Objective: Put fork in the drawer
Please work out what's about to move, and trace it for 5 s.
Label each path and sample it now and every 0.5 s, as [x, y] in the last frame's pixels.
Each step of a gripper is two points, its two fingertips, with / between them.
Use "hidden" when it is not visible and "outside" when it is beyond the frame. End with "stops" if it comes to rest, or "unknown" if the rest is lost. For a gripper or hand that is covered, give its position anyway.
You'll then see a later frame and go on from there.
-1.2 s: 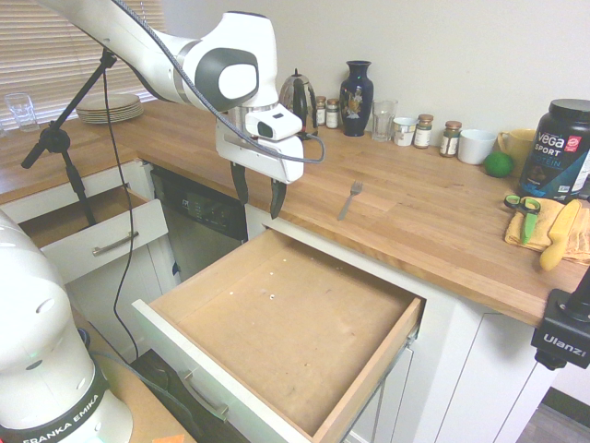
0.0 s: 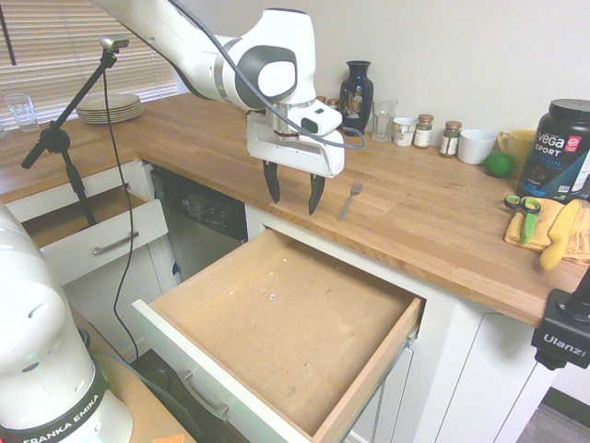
metal fork: [350, 199] [350, 199] [350, 199] [350, 199] [350, 199] [350, 199] [350, 199] [350, 198] [352, 190] [357, 178] [355, 168]
gripper: [313, 211]/[281, 200] [348, 199]/[316, 190] [367, 198]/[335, 190] [367, 200]/[336, 192] [367, 205]/[337, 197] [368, 203]/[342, 196] [363, 201]/[347, 197] [356, 196]/[354, 195] [354, 190]/[354, 190] [361, 177]/[361, 177] [361, 166]/[361, 166]

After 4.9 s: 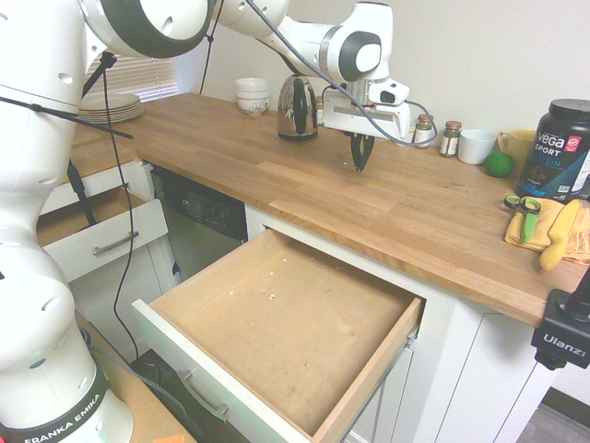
metal fork: [357, 170] [342, 176] [318, 195] [294, 211] [273, 229] [266, 244] [275, 277] [281, 305] [281, 322] [281, 338] [281, 342]
gripper: [362, 168]/[362, 168] [351, 171]/[351, 171] [324, 192]/[324, 192] [304, 207]/[304, 207] [280, 225]/[280, 225] [274, 238]/[274, 238] [284, 269]/[284, 269] [288, 317]/[288, 317] [279, 332]/[279, 332] [291, 325]/[291, 325] [304, 317]/[295, 311]

